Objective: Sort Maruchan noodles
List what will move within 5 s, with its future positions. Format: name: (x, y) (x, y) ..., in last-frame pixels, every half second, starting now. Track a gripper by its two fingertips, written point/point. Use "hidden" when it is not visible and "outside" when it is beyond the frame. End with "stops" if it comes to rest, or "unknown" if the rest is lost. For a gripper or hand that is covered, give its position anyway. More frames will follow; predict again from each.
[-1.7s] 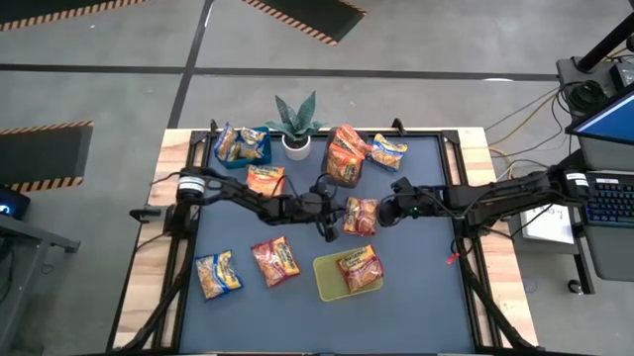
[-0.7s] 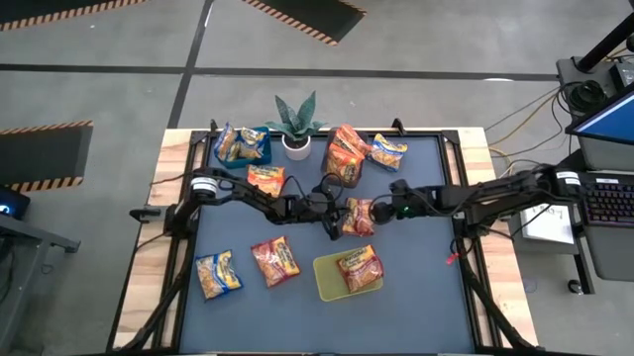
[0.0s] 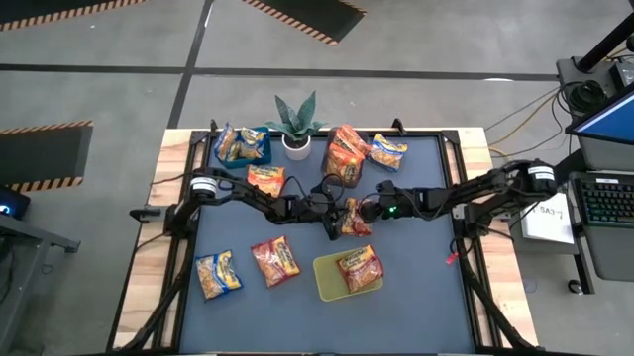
red noodle packet: (357, 217) (357, 216) (357, 216) (356, 214) (352, 210) (338, 215) (352, 248) (372, 283) (366, 285) (353, 248) (363, 232)
robot's left gripper: (347, 211)/(347, 211) (347, 210)/(347, 210) (346, 206)/(346, 206) (338, 206)/(338, 206) (318, 219)/(318, 219) (306, 215)/(306, 215) (301, 212)/(301, 212) (304, 214)/(304, 214) (304, 214)/(304, 214) (304, 215)/(304, 215) (314, 227)/(314, 227)
robot's right gripper: (356, 210)/(368, 206) (354, 211)/(362, 208) (354, 209)/(360, 207) (352, 207)/(358, 204) (349, 204)/(354, 201) (333, 207)/(336, 203) (346, 247)/(350, 239) (363, 279)/(369, 273) (357, 279)/(364, 273) (347, 248)/(353, 240) (359, 236)/(367, 227)

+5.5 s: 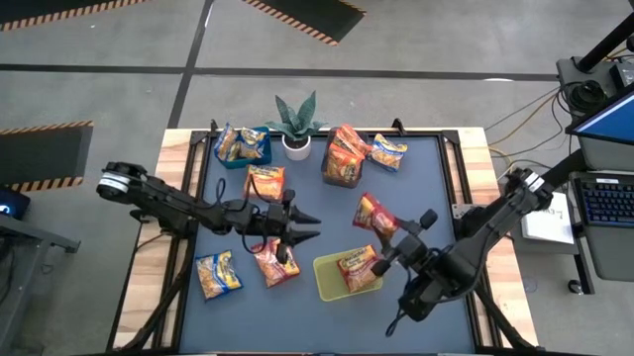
red noodle packet: (375, 218) (378, 220) (371, 231) (360, 245) (353, 243) (353, 247) (351, 247) (348, 246) stops
robot's left gripper: (321, 223)/(320, 232) (321, 218)/(320, 234) (326, 221)/(324, 238) (350, 236)/(347, 252) (351, 241)/(348, 255) (350, 248)/(349, 252) (341, 249)/(340, 253) (340, 248)/(339, 253) (341, 245)/(340, 250) (341, 244)/(340, 250) (318, 211)/(317, 227)
robot's right gripper: (372, 221)/(381, 212) (375, 223)/(383, 214) (367, 234)/(375, 224) (357, 251)/(363, 239) (349, 247)/(354, 236) (347, 253)/(355, 232) (352, 256)/(358, 236) (349, 249)/(354, 234) (347, 255)/(351, 239) (347, 251)/(349, 245) (350, 250)/(353, 246)

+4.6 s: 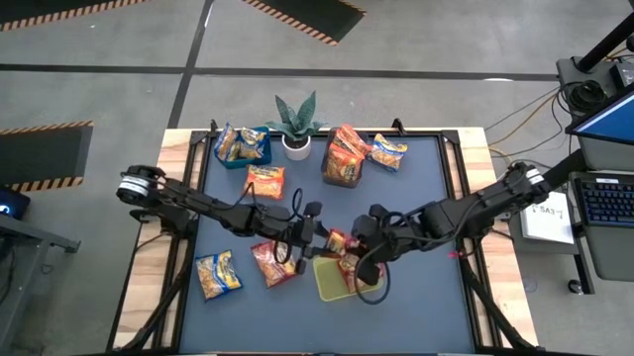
red noodle packet: (347, 245) (346, 247) (346, 254) (347, 263) (342, 269) stops
orange noodle packet: (265, 182) (265, 182) (265, 182) (265, 182) (265, 182) (265, 182) (265, 182) (265, 182) (265, 182) (270, 187) (280, 194)
robot's left gripper: (340, 242)/(338, 251) (311, 206)/(311, 223) (296, 196)/(298, 212) (296, 196)/(298, 212) (297, 198)/(299, 214) (296, 202)/(298, 218) (289, 208)/(291, 222) (277, 200)/(284, 212) (260, 183)/(267, 187) (265, 192)/(267, 193) (292, 210)/(293, 212)
robot's right gripper: (347, 251)/(349, 245) (350, 253)/(353, 250) (347, 261)/(350, 260) (350, 268)/(354, 266) (348, 270)/(357, 266) (365, 259)/(374, 250) (376, 215)/(380, 204) (366, 195)/(369, 187) (369, 191)/(371, 185) (370, 188)/(372, 183) (373, 184)/(375, 179)

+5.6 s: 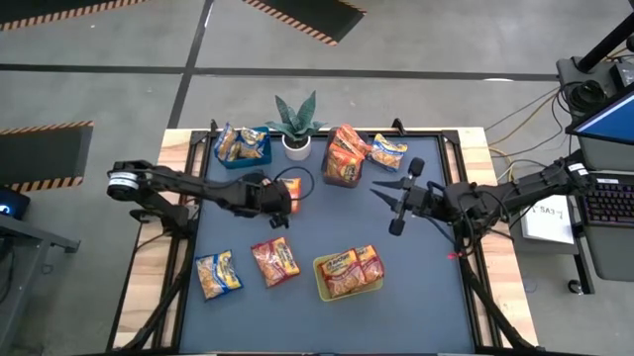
orange noodle packet: (280, 195) (286, 201) (302, 219) stops
robot's left gripper: (277, 194)/(278, 196) (282, 200)/(283, 202) (307, 223)/(307, 225) (289, 217)/(289, 220) (288, 211)/(288, 214) (288, 215)/(289, 217) (287, 218)/(287, 220) (279, 218)/(279, 220) (288, 217)/(288, 219) (285, 220)/(285, 222) (283, 220)/(283, 222)
robot's right gripper: (370, 188)/(371, 183) (369, 188)/(370, 183) (369, 188)/(370, 183) (361, 194)/(362, 192) (346, 210)/(346, 210) (341, 216)/(341, 216) (330, 211)/(333, 209) (318, 217)/(329, 209) (317, 220)/(329, 213) stops

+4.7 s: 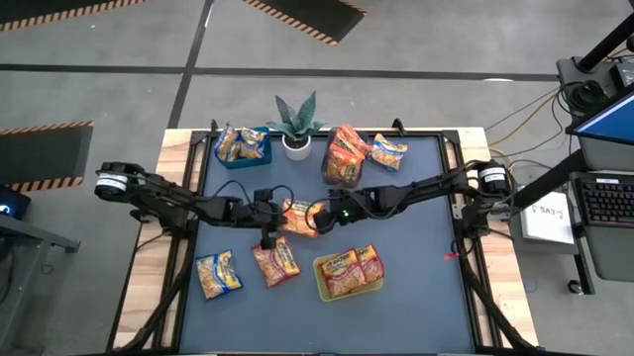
orange noodle packet: (302, 219) (299, 218) (297, 215) (295, 213) (292, 213) (290, 213) (288, 213) (287, 215) (286, 222) (288, 219) (282, 220)
robot's right gripper: (314, 220)/(326, 215) (310, 223)/(321, 218) (300, 221)/(309, 215) (300, 215)/(306, 211) (300, 213)/(304, 211) (299, 217)/(302, 214) (293, 218)/(299, 213) (293, 220)/(299, 215) (298, 219)/(298, 219) (296, 213)/(296, 213) (284, 214)/(284, 214)

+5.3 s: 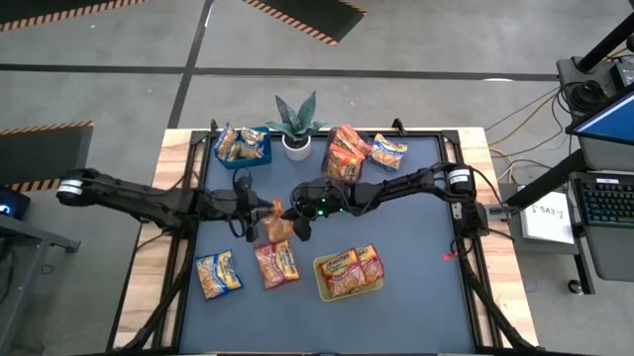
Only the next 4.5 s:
robot's left gripper: (275, 207)/(275, 211) (268, 191)/(272, 207) (271, 200)/(273, 216) (273, 203)/(275, 218) (276, 210)/(277, 218) stops
robot's right gripper: (281, 216)/(281, 216) (280, 220)/(280, 220) (280, 220)/(280, 220) (280, 223)/(280, 223) (281, 224)/(281, 223) (283, 227)/(285, 218) (277, 231)/(282, 219) stops

